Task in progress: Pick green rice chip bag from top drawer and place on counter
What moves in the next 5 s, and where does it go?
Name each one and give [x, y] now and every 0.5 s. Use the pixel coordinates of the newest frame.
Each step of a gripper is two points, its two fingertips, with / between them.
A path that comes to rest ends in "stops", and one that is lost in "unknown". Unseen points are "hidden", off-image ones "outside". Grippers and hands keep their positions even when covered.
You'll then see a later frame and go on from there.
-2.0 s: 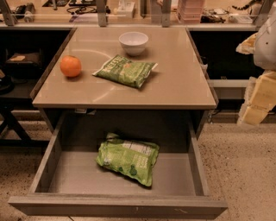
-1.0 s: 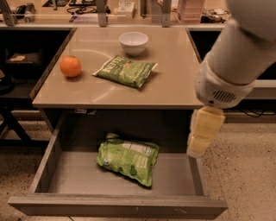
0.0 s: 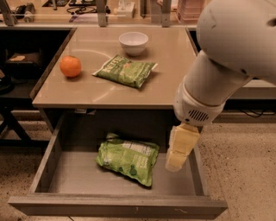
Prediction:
robot gripper with yellow fingers: [172, 169]/[182, 104] [151, 173]/[161, 118] [135, 176]/[147, 127] [123, 179]/[136, 134] [113, 178]/[127, 136] [110, 177]/[122, 139] [110, 178]/[121, 142] [112, 175]/[121, 146] [115, 171]/[121, 150] [116, 169]/[120, 154] [116, 167]/[119, 158]

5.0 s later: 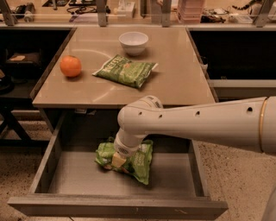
light green rice chip bag: [125, 159] [134, 155] [147, 148] [168, 136] [180, 119] [188, 99] [192, 84] [195, 78] [196, 78] [197, 80] [197, 81]
robot gripper with yellow fingers: [116, 167]/[119, 158] [126, 158]/[129, 151] [140, 150]/[143, 143] [158, 137]/[161, 129] [169, 119]/[172, 111] [176, 99]/[179, 91] [180, 84]/[183, 76] [183, 78]/[186, 71] [185, 77]/[187, 70] [186, 80]/[188, 73] [186, 80]/[188, 73]

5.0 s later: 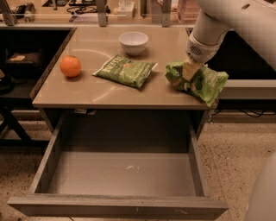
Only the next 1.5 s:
robot gripper with yellow fingers: [186, 80]/[188, 73] [182, 84]/[188, 69] [178, 87]/[187, 65] [175, 89]/[186, 62]

